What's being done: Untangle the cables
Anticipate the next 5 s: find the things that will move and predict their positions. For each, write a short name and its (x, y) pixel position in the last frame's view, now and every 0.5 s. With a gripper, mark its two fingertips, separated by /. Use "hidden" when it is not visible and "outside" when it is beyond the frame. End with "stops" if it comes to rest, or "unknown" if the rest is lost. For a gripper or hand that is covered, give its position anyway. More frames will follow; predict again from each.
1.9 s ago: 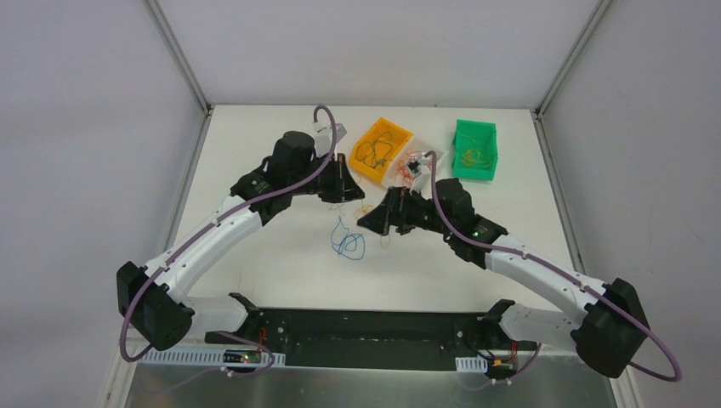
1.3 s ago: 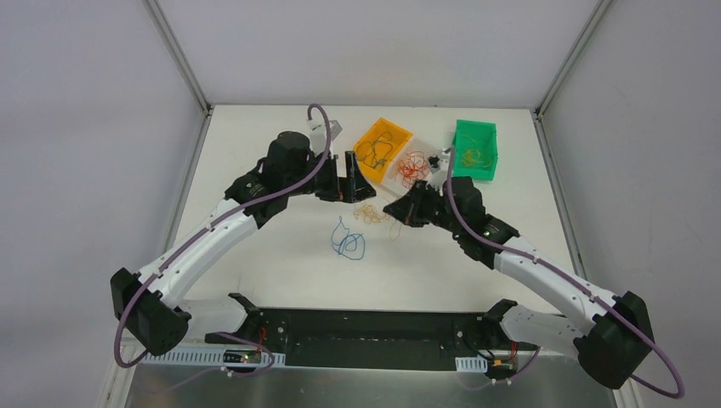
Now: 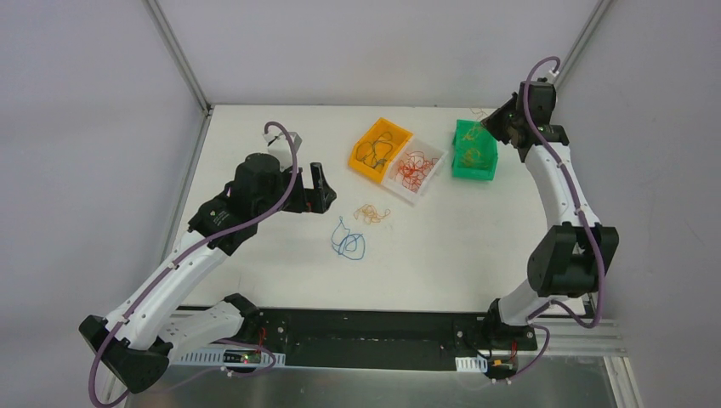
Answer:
yellow cable: (474, 135) (474, 150) (481, 157) (480, 156) (480, 156) hidden hidden (480, 153) stops
yellow cable: (371, 214) (371, 214) (371, 214) (371, 214) (371, 214) (371, 214) (371, 214) (371, 214) (371, 214) (377, 215) (398, 205)
robot's left gripper: (303, 189)/(335, 193) (304, 190)/(336, 194) (304, 190)/(336, 194) (304, 190)/(336, 194) (309, 193)/(341, 197) (320, 220)/(350, 222) (315, 227)/(346, 229) (290, 230)/(321, 227) stops
robot's right gripper: (485, 123)/(485, 123) (480, 139)/(480, 139) (480, 158)/(481, 159) (475, 147)/(487, 157) (477, 129)/(495, 144) (415, 174)/(442, 185) (383, 196)/(413, 202) (363, 194)/(394, 196) (361, 209)/(389, 209) (372, 216)/(381, 216) (389, 217)/(389, 217)

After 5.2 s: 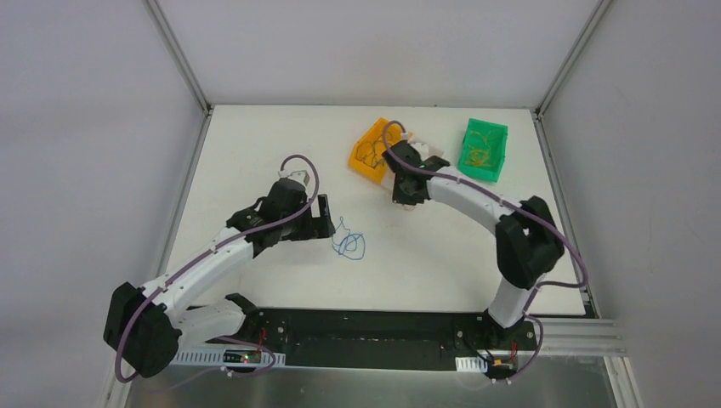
blue cable: (348, 240) (348, 240) (348, 240) (348, 240) (349, 240) (350, 236) (348, 209) (348, 175) (359, 162) (368, 154) (373, 153)
yellow cable: (406, 202) (465, 163) (481, 152) stops
robot's left gripper: (304, 231)/(334, 229) (327, 239)/(358, 245) (334, 237)/(364, 247) (338, 239)/(357, 247) (341, 243)/(354, 248) (344, 242)/(344, 242) (339, 205)/(339, 205) (340, 154)/(341, 154) (347, 131)/(347, 131) (367, 145)/(367, 145) (361, 151)/(378, 154)
robot's right gripper: (404, 201)/(404, 201) (483, 162)/(483, 162) (487, 142)/(487, 142) (481, 144)/(494, 153) (490, 119)/(508, 135) (464, 172)/(481, 186) (446, 198)/(462, 210) (437, 208)/(452, 220) (437, 200)/(456, 215) stops

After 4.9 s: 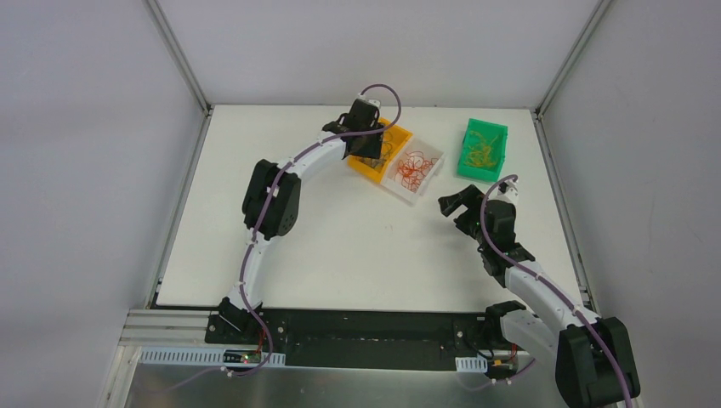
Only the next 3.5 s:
robot's left gripper: (362, 151)/(378, 154) (354, 122)/(385, 127) (355, 121)/(378, 124) (311, 171)/(344, 172) (273, 211)/(305, 208) (252, 226)/(284, 217) (239, 218)/(270, 213) (262, 199)/(287, 201)
robot's right gripper: (441, 198)/(460, 214) (441, 198)/(460, 214) (441, 198)/(460, 213) (442, 201)/(462, 215) (463, 200)/(486, 215) (467, 209)/(493, 223) (467, 209)/(496, 218) (470, 195)/(498, 206)

